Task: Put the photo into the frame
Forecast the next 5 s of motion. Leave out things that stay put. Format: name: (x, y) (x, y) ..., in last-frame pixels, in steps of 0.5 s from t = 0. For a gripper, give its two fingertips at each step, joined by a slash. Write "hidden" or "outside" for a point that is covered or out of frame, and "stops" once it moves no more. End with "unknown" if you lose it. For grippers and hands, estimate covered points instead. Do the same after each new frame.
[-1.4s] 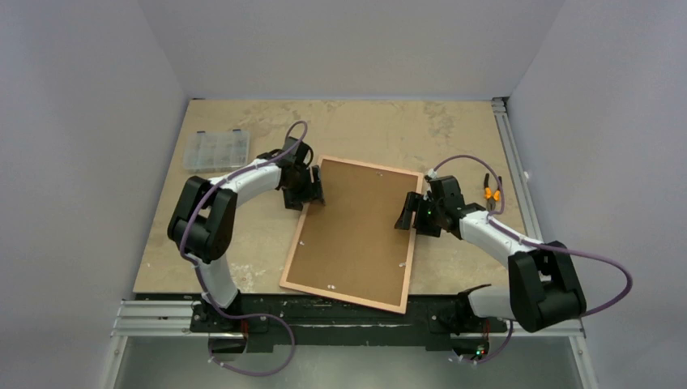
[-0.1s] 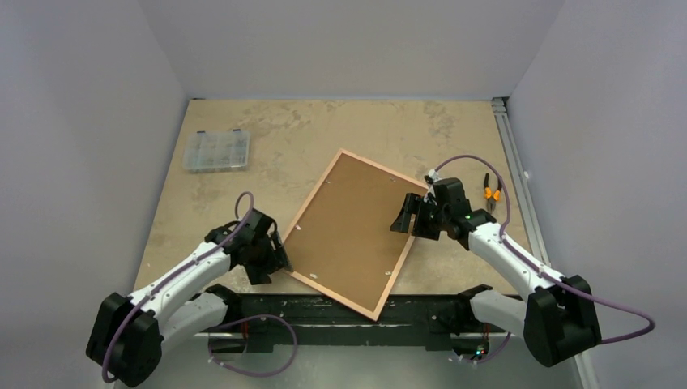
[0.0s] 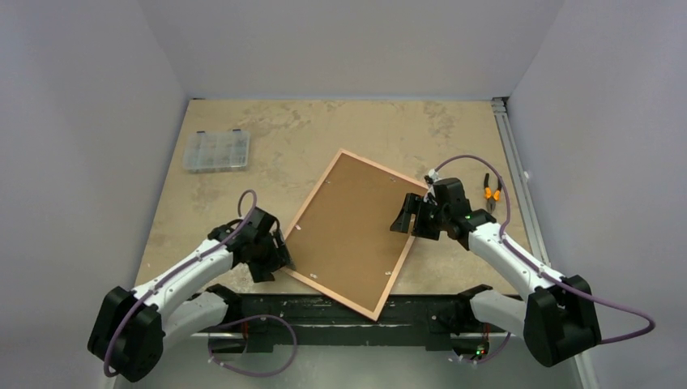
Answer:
pink wooden picture frame: (355, 228) (365, 228) (374, 228) (380, 228) (380, 228) (375, 228) (366, 228) (358, 229) stops
robot's left gripper: (274, 277)/(293, 267) (288, 258)/(296, 254) (295, 213)/(306, 212) (288, 229)/(311, 223) (286, 258)/(307, 248) (294, 253)/(313, 243) (300, 236)/(320, 226) (283, 226)/(305, 220) (277, 224)/(298, 219) (281, 223)/(286, 222) (280, 224)/(290, 222)
robot's right gripper: (392, 228)/(410, 232) (392, 227)/(411, 231) (394, 225)/(414, 230) (405, 219)/(427, 227) (442, 203)/(462, 219) (447, 208)/(469, 225) (429, 208)/(448, 221) (415, 221)/(433, 233) stops

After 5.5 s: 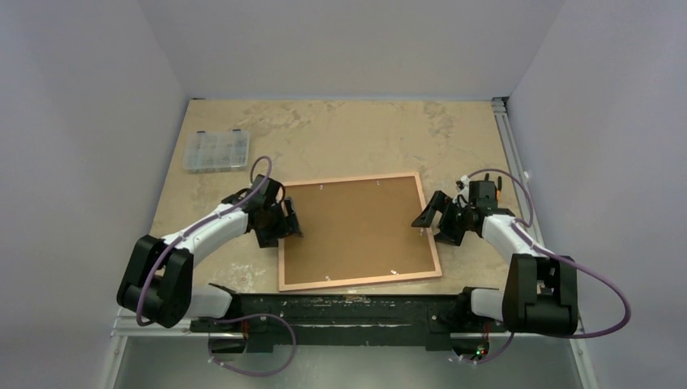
pink wooden picture frame: (355, 229) (350, 228) (348, 226) (348, 226) (348, 226) (348, 226) (348, 226) (348, 226) (348, 226) (348, 226) (341, 225)
robot's left gripper: (280, 244)/(302, 235) (274, 239)/(296, 230) (271, 235)/(294, 226) (268, 244)/(291, 236) (268, 246)/(291, 238) (268, 246)/(291, 238) (265, 230)/(295, 225) (309, 248)/(334, 262) (364, 260)/(381, 284) (372, 272)/(381, 289) (373, 271)/(376, 276)
robot's right gripper: (412, 224)/(432, 238) (401, 230)/(424, 238) (406, 227)/(432, 234) (409, 230)/(430, 234) (417, 231)/(423, 232) (419, 229)/(422, 230) (402, 220)/(427, 223) (399, 235)/(423, 239) (405, 230)/(426, 239) stops

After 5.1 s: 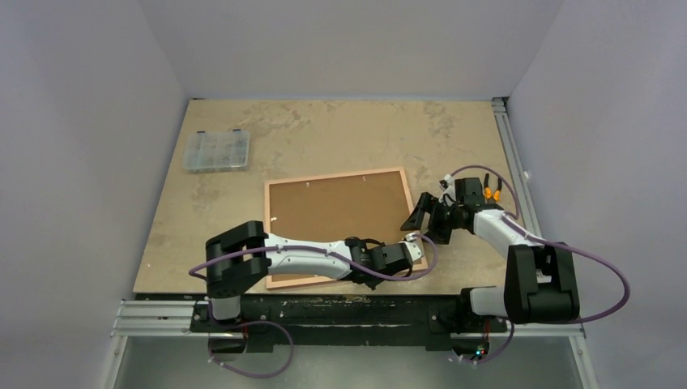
pink wooden picture frame: (340, 225) (324, 225) (315, 226) (313, 227) (313, 228) (313, 229) (310, 229) (307, 229) (305, 227) (304, 223) (305, 220)
robot's left gripper: (373, 270)/(375, 275) (362, 263)/(365, 267) (362, 256)/(363, 258) (363, 255)/(377, 274) (370, 262)/(378, 273) (376, 267)/(378, 270) (376, 264)/(378, 267) (376, 262)/(378, 265) (375, 254)/(377, 257) (367, 237)/(386, 258) (355, 232)/(373, 254)
robot's right gripper: (401, 228)/(419, 238) (397, 231)/(413, 241) (391, 239)/(400, 250) (394, 234)/(404, 244) (396, 237)/(407, 246) (395, 239)/(406, 249) (391, 242)/(399, 252) (390, 241)/(393, 249) (389, 234)/(391, 239) (388, 227)/(389, 230) (391, 216)/(392, 220)

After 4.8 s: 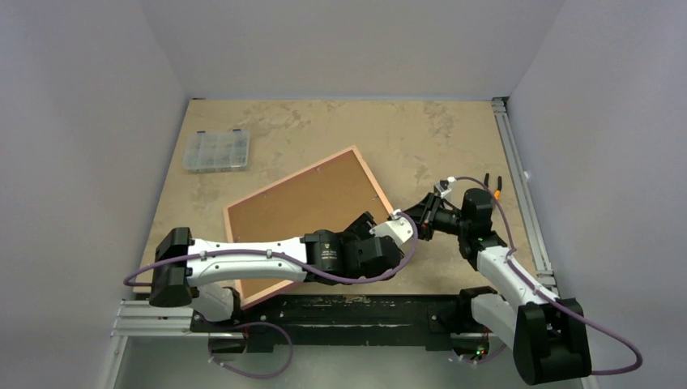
pink wooden picture frame: (305, 220) (306, 218) (308, 215) (307, 210) (312, 211) (305, 211) (299, 219) (295, 228) (292, 238) stops
robot's left gripper: (359, 234)/(377, 257) (348, 231)/(361, 247) (346, 233)/(352, 240) (343, 224)/(348, 229) (360, 220)/(364, 227) (340, 204)/(346, 212) (334, 212)/(339, 222) (335, 224)/(339, 234) (343, 236)/(347, 247) stops
robot's right gripper: (391, 218)/(391, 222) (392, 215)/(392, 219) (391, 212)/(391, 216) (394, 187)/(397, 201) (406, 166)/(421, 175) (412, 168)/(432, 168) (403, 182)/(415, 159) (404, 217)/(407, 174) (394, 245)/(387, 203) (368, 248)/(361, 216) (363, 233)/(361, 225)

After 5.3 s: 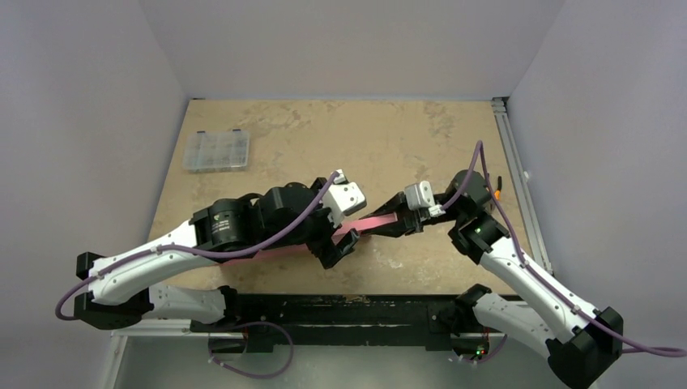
pink wooden picture frame: (294, 236) (301, 216) (310, 200) (328, 201) (335, 206) (342, 211) (348, 215) (351, 214) (354, 213) (361, 215) (365, 217)
robot's left gripper: (336, 214)/(355, 248) (321, 197)/(346, 227) (321, 203)/(348, 227) (324, 231)/(352, 245) (312, 241)/(341, 240) (280, 260)/(307, 248) (285, 251)/(310, 236) (295, 241)/(316, 228) (297, 233)/(317, 223) (305, 211)/(324, 203) (317, 194)/(338, 186)
robot's right gripper: (361, 228)/(360, 220) (358, 201)/(359, 194) (375, 180)/(378, 178) (399, 185)/(404, 186) (417, 199)/(423, 202) (419, 206)/(435, 216) (420, 201)/(437, 211) (405, 202)/(421, 209) (409, 211)/(423, 217) (409, 223)/(423, 230) (404, 232)/(417, 239)

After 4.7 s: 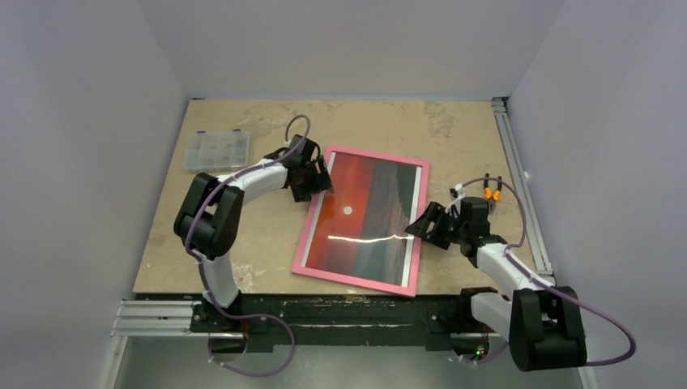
pink wooden picture frame: (365, 217) (365, 216) (364, 216) (364, 216) (364, 216) (365, 216) (368, 214) (370, 213) (369, 209) (368, 204) (367, 200)
robot's left gripper: (315, 200)/(334, 192) (313, 197)/(338, 189) (287, 221)/(316, 213) (282, 261)/(309, 251) (297, 271)/(321, 259) (301, 272)/(324, 258) (309, 271)/(330, 256) (304, 260)/(326, 243) (295, 230)/(320, 216) (295, 189)/(320, 180) (291, 187)/(318, 179)
robot's right gripper: (405, 230)/(419, 237) (403, 232)/(417, 240) (401, 227)/(418, 236) (406, 191)/(426, 201) (411, 167)/(433, 176) (409, 151)/(430, 159) (403, 150)/(423, 158) (416, 161)/(436, 169) (426, 177)/(446, 186) (426, 202)/(447, 210) (420, 213)/(441, 223)

